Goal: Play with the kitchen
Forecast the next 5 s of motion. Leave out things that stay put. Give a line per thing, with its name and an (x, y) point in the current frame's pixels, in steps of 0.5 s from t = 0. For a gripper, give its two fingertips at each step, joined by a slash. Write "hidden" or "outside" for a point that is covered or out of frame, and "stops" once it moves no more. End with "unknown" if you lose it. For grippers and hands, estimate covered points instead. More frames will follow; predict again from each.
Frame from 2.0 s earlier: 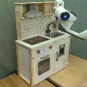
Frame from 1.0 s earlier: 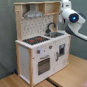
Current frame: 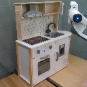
gripper: (71, 6)/(69, 15) (66, 13)/(67, 21) (62, 18)/(64, 26) (58, 23)/(62, 29) (54, 28)/(59, 32) (51, 30)/(57, 33) (48, 34)/(54, 36) (47, 38)/(52, 38) (46, 40)/(51, 40) (47, 43)/(51, 41) (49, 45)/(54, 43)

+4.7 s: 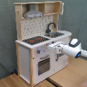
gripper: (47, 44)/(52, 42) (50, 46)/(55, 44) (52, 49)/(56, 47) (50, 48)/(55, 46) (48, 48)/(52, 46) (50, 47)/(50, 47) stops

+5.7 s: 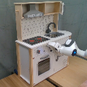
gripper: (48, 46)/(50, 50) (47, 49)/(50, 53) (47, 49)/(49, 54) (48, 49)/(50, 55) (49, 50)/(50, 56) (50, 51)/(51, 57) (51, 52)/(51, 58) (51, 52)/(51, 59) (48, 53)/(48, 59) (48, 53)/(48, 59) (47, 53)/(48, 60)

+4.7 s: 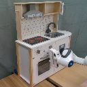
white oven door with window: (44, 66) (44, 67) (45, 67) (46, 68) (47, 69) (48, 70) stops
gripper: (47, 53)/(48, 60) (47, 54)/(48, 58) (49, 57)/(49, 57) (50, 57)/(50, 57) (51, 58)/(51, 58) (52, 60)/(52, 60) (52, 57)/(52, 63) (52, 55)/(51, 62) (50, 53)/(50, 60) (49, 51)/(49, 57) (48, 48)/(49, 55)

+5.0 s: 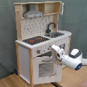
gripper: (48, 48)/(49, 55) (48, 48)/(50, 53) (48, 46)/(50, 51) (48, 43)/(51, 48) (48, 39)/(51, 44) (48, 36)/(52, 40) (49, 35)/(54, 39) (50, 36)/(55, 39) (51, 36)/(57, 39) (52, 34)/(59, 37) (53, 32)/(60, 35)

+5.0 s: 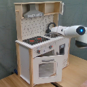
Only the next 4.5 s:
gripper: (53, 32)/(60, 35) (54, 32)/(61, 34) (54, 33)/(61, 35) (55, 36)/(62, 37) (55, 39)/(63, 40) (56, 42)/(63, 42) (55, 45)/(63, 45) (56, 49)/(63, 49) (58, 54)/(65, 53) (57, 55)/(64, 53)

